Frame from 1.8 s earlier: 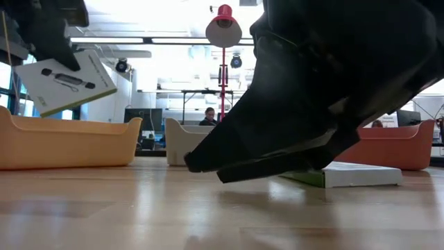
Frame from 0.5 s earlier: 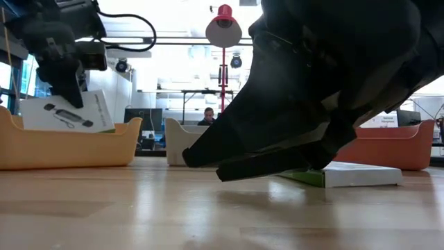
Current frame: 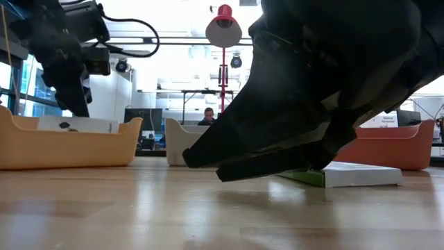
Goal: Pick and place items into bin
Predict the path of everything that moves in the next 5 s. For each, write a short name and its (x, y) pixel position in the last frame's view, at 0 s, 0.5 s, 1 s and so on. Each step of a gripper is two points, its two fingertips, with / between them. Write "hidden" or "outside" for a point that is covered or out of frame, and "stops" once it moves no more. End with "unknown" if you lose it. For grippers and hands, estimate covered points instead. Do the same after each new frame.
white and green card reader box: (334, 174) (334, 174) (335, 174) (336, 175) (336, 175) (331, 175) (321, 180) (317, 185) (316, 187) (316, 187) (308, 186)
robot's left gripper: (85, 113)/(82, 105) (101, 92)/(99, 83) (130, 14)/outside (151, 9)/outside outside outside outside outside outside (164, 31)/outside (190, 95)/(214, 52)
robot's right gripper: (198, 179)/(220, 190) (199, 181)/(221, 192) (197, 71)/(212, 109) (324, 125)/(319, 128) (357, 132)/(349, 125) (328, 163)/(329, 154) (319, 173)/(322, 168) (302, 157)/(306, 162) (352, 130)/(325, 126) (402, 173)/(352, 160) (365, 175)/(327, 170)

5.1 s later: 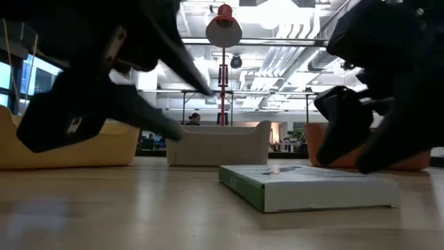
white and green card reader box: (306, 186) (303, 187) (294, 187) (290, 187) (292, 187) (296, 187) (323, 189) (340, 191) (348, 193) (343, 199) (336, 206)
robot's left gripper: (186, 114)/(211, 76) (177, 148)/(203, 120) (169, 177)/(197, 150) (187, 178)/(216, 149) (190, 178)/(218, 150) (206, 169)/(232, 140) (249, 168)/(277, 140) (249, 173)/(279, 145) (248, 174)/(277, 147) (251, 171)/(283, 139) (210, 191)/(246, 161)
robot's right gripper: (354, 169)/(319, 165) (362, 200)/(323, 190) (339, 180)/(306, 176) (324, 161)/(297, 164) (315, 164)/(287, 167) (335, 195)/(302, 189) (352, 208)/(320, 199) (352, 179)/(316, 175) (406, 170)/(356, 166) (415, 204)/(351, 195) (388, 228)/(334, 212)

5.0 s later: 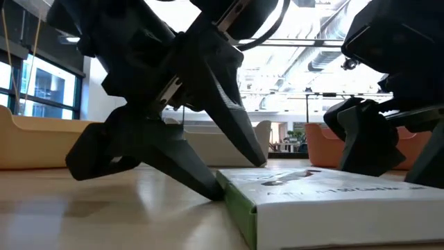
white and green card reader box: (336, 206) (333, 206) (337, 192) (342, 184) (338, 174) (328, 160) (302, 197) stops
robot's left gripper: (210, 191)/(246, 161) (234, 172)/(267, 139) (247, 136)/(277, 100) (248, 130)/(278, 91) (244, 134)/(273, 99) (231, 149)/(262, 115) (200, 180)/(235, 146) (195, 185)/(232, 150) (201, 185)/(235, 155) (218, 176)/(251, 143) (198, 185)/(233, 152)
robot's right gripper: (388, 228)/(334, 212) (359, 205)/(317, 196) (354, 210)/(318, 199) (348, 206)/(315, 196) (342, 191)/(316, 185) (340, 148)/(314, 150) (324, 156)/(303, 159) (327, 160)/(300, 163) (335, 143)/(295, 150) (343, 190)/(306, 187) (347, 208)/(317, 201)

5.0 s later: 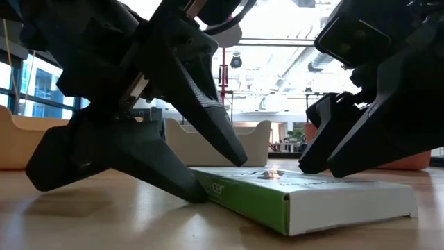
white and green card reader box: (302, 196) (303, 194) (305, 197) (308, 200) (307, 198) (302, 176) (302, 160) (292, 160) (287, 154) (275, 90) (212, 43)
robot's left gripper: (198, 185)/(233, 152) (211, 167)/(250, 122) (184, 185)/(227, 140) (209, 179)/(248, 141) (216, 173)/(252, 137) (240, 151)/(269, 118) (247, 146)/(271, 119) (260, 127)/(267, 118) (283, 96)/(285, 94) (282, 50)/(284, 48) (222, 18)/(223, 17)
robot's right gripper: (347, 208)/(317, 201) (346, 212)/(318, 203) (361, 237)/(329, 223) (350, 235)/(322, 221) (349, 241)/(321, 227) (371, 244)/(341, 233) (374, 249)/(341, 236) (371, 244)/(342, 237) (372, 199)/(343, 206) (398, 193)/(363, 207) (385, 178)/(355, 197)

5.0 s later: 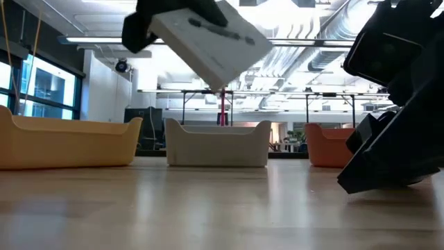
white and green card reader box: (212, 43) (138, 53) (96, 46) (73, 80) (69, 101) (74, 112) (72, 116) (72, 124) (72, 131) hidden hidden
robot's left gripper: (222, 18)/(223, 17) (152, 31)/(152, 31) (108, 30)/(108, 30) (84, 61)/(84, 61) (78, 86)/(78, 86) (83, 96)/(83, 96) (80, 102)/(80, 102) (82, 109)/(80, 104) (83, 113)/(80, 106) (86, 112)/(83, 107) (102, 94)/(99, 89)
robot's right gripper: (385, 178)/(355, 197) (369, 170)/(346, 191) (362, 168)/(342, 189) (349, 163)/(334, 184) (326, 157)/(319, 179) (314, 151)/(310, 173) (310, 150)/(308, 172) (308, 149)/(307, 171) (310, 150)/(309, 172) (312, 152)/(310, 174) (314, 155)/(311, 176)

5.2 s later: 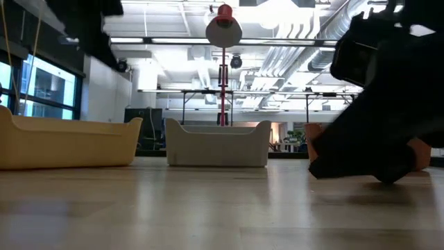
robot's left gripper: (116, 67)/(112, 61) (131, 13)/(126, 2) outside outside outside (94, 2)/outside outside outside outside (111, 4)/outside (108, 6)/outside
robot's right gripper: (313, 156)/(308, 176) (250, 29)/(251, 61) outside (274, 15)/(273, 25) (299, 30)/(299, 41) (316, 39)/(316, 50) (328, 45)/(327, 57) (340, 44)/(339, 55) (340, 47)/(339, 59) (342, 45)/(341, 57) (344, 44)/(342, 56)

